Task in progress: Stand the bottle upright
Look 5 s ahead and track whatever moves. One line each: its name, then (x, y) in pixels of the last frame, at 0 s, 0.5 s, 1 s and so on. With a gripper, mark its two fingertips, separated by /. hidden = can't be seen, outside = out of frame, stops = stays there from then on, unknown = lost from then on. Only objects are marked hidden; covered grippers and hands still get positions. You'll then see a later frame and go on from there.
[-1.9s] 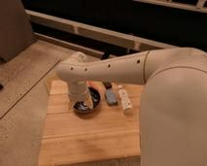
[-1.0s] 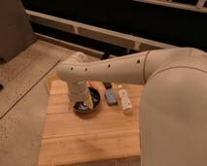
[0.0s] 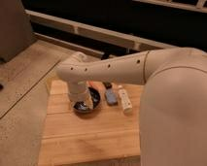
robot's right gripper: (72, 110)/(93, 107) (74, 107)/(94, 104) (80, 85)/(99, 81) (85, 77)/(103, 72) (101, 75)/(120, 73) (109, 72)/(127, 72) (115, 72)/(132, 73) (115, 73)/(132, 73) (112, 75)/(129, 75) (114, 78)/(131, 79) (115, 81)/(130, 82)

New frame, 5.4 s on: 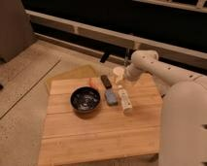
clear plastic bottle with white label: (125, 99) (125, 99) (125, 99) (125, 99) (125, 99) (125, 99) (124, 100) (123, 95) (122, 90) (122, 85) (121, 80)
robot's right gripper: (115, 84)/(130, 86) (114, 86)/(128, 87) (113, 89)/(127, 89) (113, 93)/(127, 92) (114, 91)/(127, 91) (116, 91)/(123, 91) (119, 90)/(120, 90) (121, 83)/(122, 83) (121, 77)/(122, 77) (120, 70)/(121, 70) (121, 67)/(122, 67)

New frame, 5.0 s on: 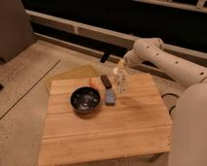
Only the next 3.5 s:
clear plastic bottle with white label: (121, 80) (128, 79) (123, 81) (125, 81) (123, 82) (122, 83) (120, 82) (119, 81)
robot's right gripper: (121, 67)/(122, 67) (126, 67)/(127, 67) (121, 69)/(122, 68) (122, 70)/(122, 69) (119, 71)/(120, 70) (117, 73)/(122, 69) (113, 75)/(124, 66) (113, 75)/(125, 66)

